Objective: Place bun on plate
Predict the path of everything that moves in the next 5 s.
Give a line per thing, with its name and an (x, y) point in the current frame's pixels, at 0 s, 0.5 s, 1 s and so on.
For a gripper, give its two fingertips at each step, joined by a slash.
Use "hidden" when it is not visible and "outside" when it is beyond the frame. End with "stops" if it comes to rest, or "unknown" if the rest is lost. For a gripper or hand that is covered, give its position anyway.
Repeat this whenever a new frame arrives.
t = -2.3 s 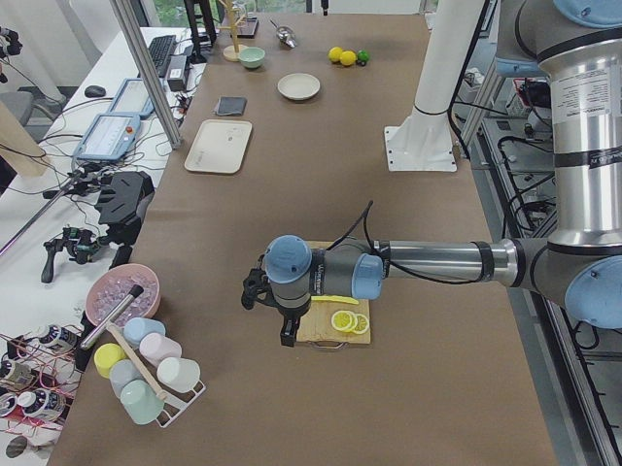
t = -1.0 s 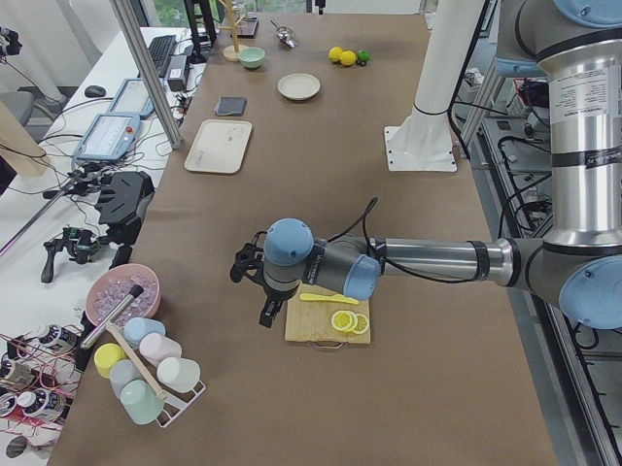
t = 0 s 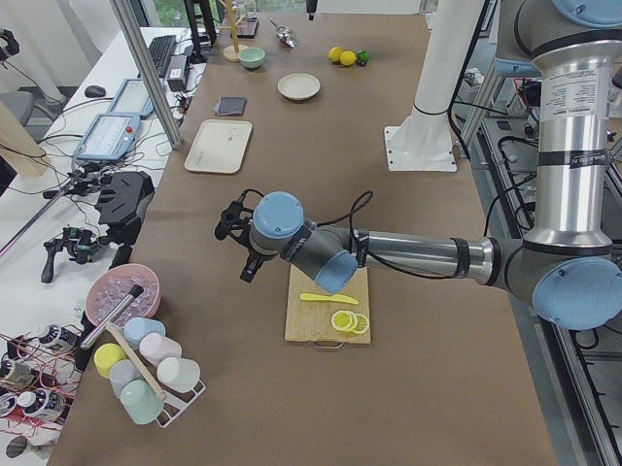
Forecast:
round cream plate: (298, 86) (298, 86) (298, 86) (301, 88) (303, 89) (304, 91) (305, 93) (308, 102) (315, 122) (322, 142) (327, 154)
robot's left gripper: (248, 274)/(264, 244) (264, 266)/(279, 237) (279, 274)/(293, 244) (283, 277)/(297, 248) (283, 277)/(297, 248) (283, 276)/(297, 247) (283, 277)/(298, 247) (285, 278)/(299, 249) (288, 281)/(301, 251) stops
robot's right gripper: (311, 21)/(309, 14) (311, 49)/(312, 43) (310, 71)/(313, 65) (306, 84)/(310, 80) (308, 84)/(311, 80) (310, 83)/(310, 83) (310, 84)/(310, 84) (316, 109)/(316, 109) (329, 129)/(329, 128) (331, 135)/(331, 134) (328, 133)/(332, 127)

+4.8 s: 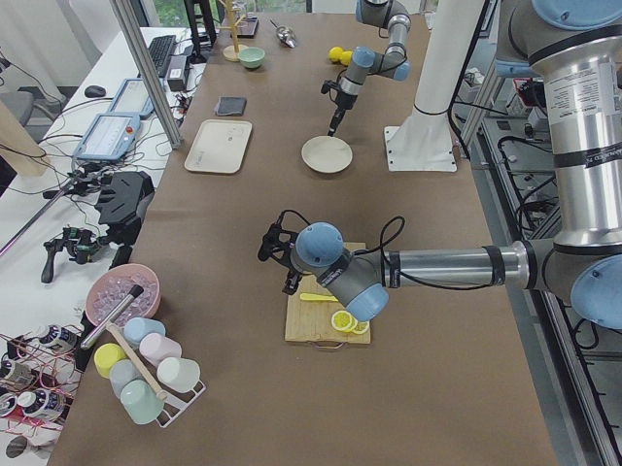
small pale bun: hidden hidden hidden hidden (322, 257) (322, 257) (320, 251) (318, 227) (318, 187) (318, 156) (322, 153)
robot's left gripper: (288, 283)/(302, 253) (288, 283)/(299, 253) (297, 275)/(302, 247) (309, 262)/(312, 236) (313, 269)/(317, 247) (314, 268)/(317, 253) (314, 259)/(316, 251) (310, 228)/(311, 224) (300, 183)/(300, 179) (314, 157)/(314, 154) (320, 155)/(320, 151)
robot's right gripper: (329, 138)/(331, 135) (325, 117)/(330, 109) (312, 85)/(316, 77) (308, 57)/(310, 49) (310, 42)/(310, 33) (310, 40)/(311, 31) (310, 39)/(311, 30) (314, 30)/(312, 21) (320, 17)/(317, 8) (330, 9)/(326, 0) (337, 7)/outside

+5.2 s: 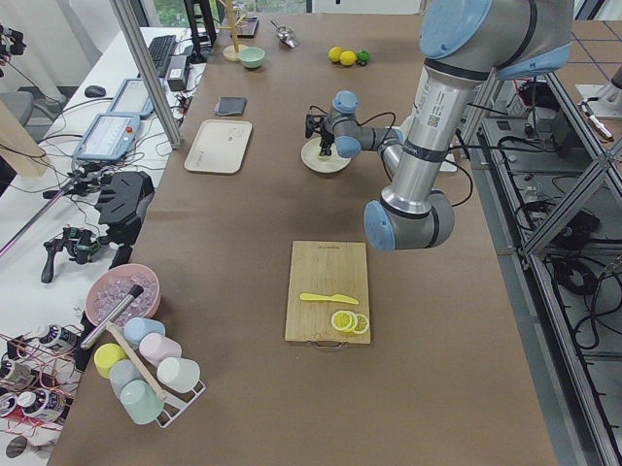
robot's left gripper: (322, 157)/(322, 149) (323, 156)/(324, 137) (304, 160)/(307, 142) (259, 199)/(272, 182) (266, 287)/(280, 260) (298, 341)/(302, 304) (309, 348)/(312, 310) (313, 353)/(315, 315) stops

